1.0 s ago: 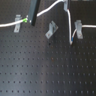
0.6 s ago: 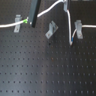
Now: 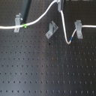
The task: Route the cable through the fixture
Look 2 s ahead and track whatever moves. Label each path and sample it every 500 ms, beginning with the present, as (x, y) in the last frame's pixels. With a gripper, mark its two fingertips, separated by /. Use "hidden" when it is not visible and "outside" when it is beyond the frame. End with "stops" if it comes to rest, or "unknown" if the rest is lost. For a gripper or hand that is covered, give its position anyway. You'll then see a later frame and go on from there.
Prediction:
white cable with colored tape: (48, 22) (46, 22) (47, 24) (46, 23) (46, 23)
robot gripper: (60, 12)/(62, 11) (52, 12)/(55, 11) (51, 18)/(53, 17) (48, 17)/(51, 16) (48, 17)/(50, 16)

